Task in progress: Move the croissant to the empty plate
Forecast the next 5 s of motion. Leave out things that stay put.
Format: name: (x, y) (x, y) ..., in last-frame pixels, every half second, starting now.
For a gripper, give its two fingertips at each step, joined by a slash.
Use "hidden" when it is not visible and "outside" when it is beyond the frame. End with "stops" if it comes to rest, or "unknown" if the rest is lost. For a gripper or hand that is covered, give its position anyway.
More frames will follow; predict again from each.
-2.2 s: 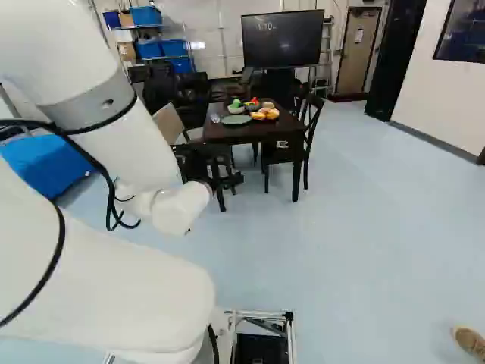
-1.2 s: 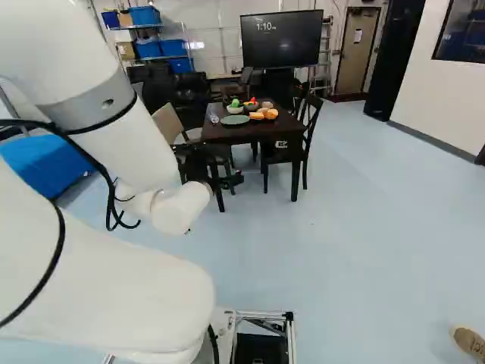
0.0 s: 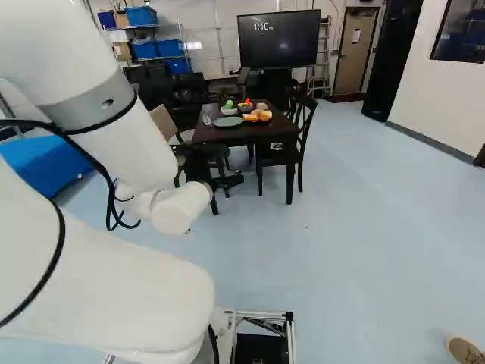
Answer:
golden-brown croissant: (264, 117) (260, 118) (256, 120) (253, 122) (250, 123) (247, 125) (243, 127) (239, 129) (236, 131) (238, 133) (246, 135)

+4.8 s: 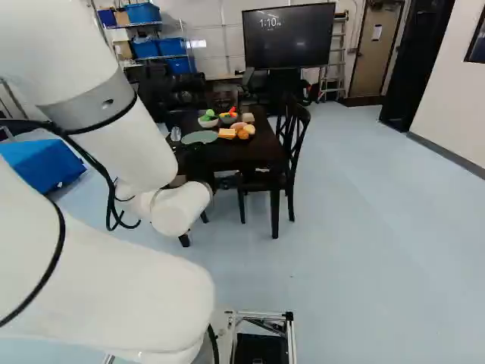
golden-brown croissant: (243, 134) (251, 136) (251, 139) (248, 142) (244, 144) (241, 147) stops
black robot gripper: (206, 176)/(239, 174) (206, 176)/(239, 174) (206, 176)/(239, 174) (206, 176)/(239, 174) (206, 176)/(239, 174) (206, 176)/(239, 174) (208, 169)/(241, 168) (209, 162)/(242, 161) (213, 149)/(245, 148) (216, 136)/(247, 136) (219, 129)/(249, 128)

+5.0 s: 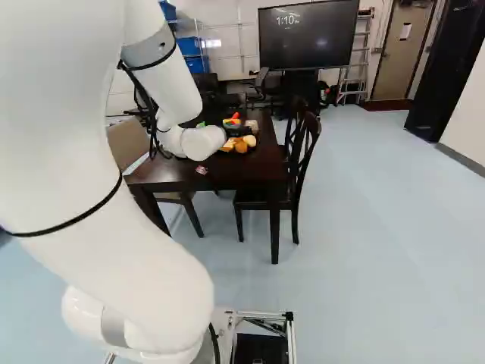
black robot gripper: (219, 129)/(249, 128) (222, 126)/(251, 126) (224, 124)/(253, 124) (226, 127)/(254, 127) (227, 130)/(254, 130) (228, 134)/(255, 134) stops

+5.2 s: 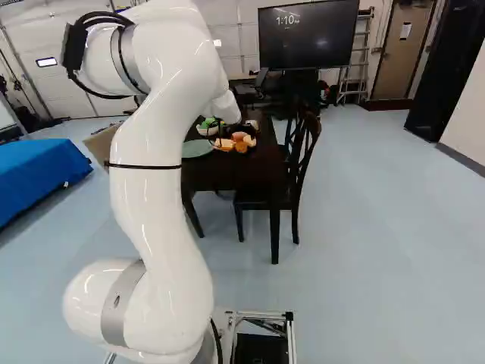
golden-brown croissant: (241, 147) (241, 147) (241, 147) (241, 147) (241, 147) (241, 147) (241, 145) (241, 141) (240, 138) (233, 132) (225, 126)
black robot gripper: (229, 137)/(253, 137) (229, 139)/(252, 139) (230, 141)/(252, 141) (230, 142)/(252, 142) (230, 143)/(252, 143) (233, 144)/(250, 144) (235, 143)/(248, 142) (234, 140)/(248, 139) (234, 137)/(247, 136) (227, 131)/(240, 130) (218, 125)/(232, 124)

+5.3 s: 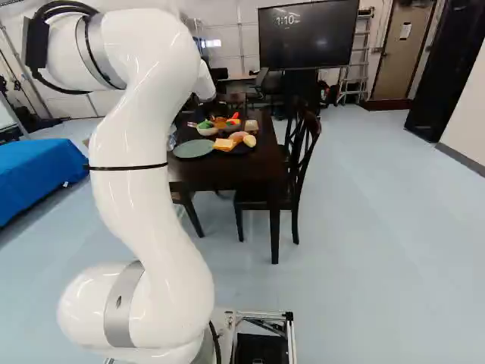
golden-brown croissant: (220, 122) (210, 123) (201, 124) (194, 131) (193, 138) (195, 143) (196, 148) stops
black robot gripper: (213, 121)/(227, 120) (203, 122)/(217, 121) (194, 124)/(208, 122) (187, 131)/(201, 129) (186, 137)/(200, 135) (187, 142)/(202, 140) (186, 145)/(205, 143) (183, 145)/(209, 142) (180, 141)/(207, 138) (178, 138)/(207, 135) (181, 137)/(211, 134)

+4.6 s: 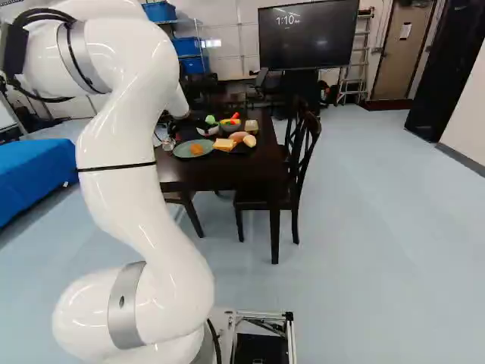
black robot gripper: (178, 137)/(208, 134) (182, 137)/(212, 134) (185, 137)/(216, 134) (189, 138)/(221, 136) (190, 143)/(225, 140) (189, 148)/(226, 144) (189, 149)/(226, 145) (189, 150)/(227, 146) (192, 153)/(229, 149) (196, 158)/(231, 155) (211, 159)/(239, 150)

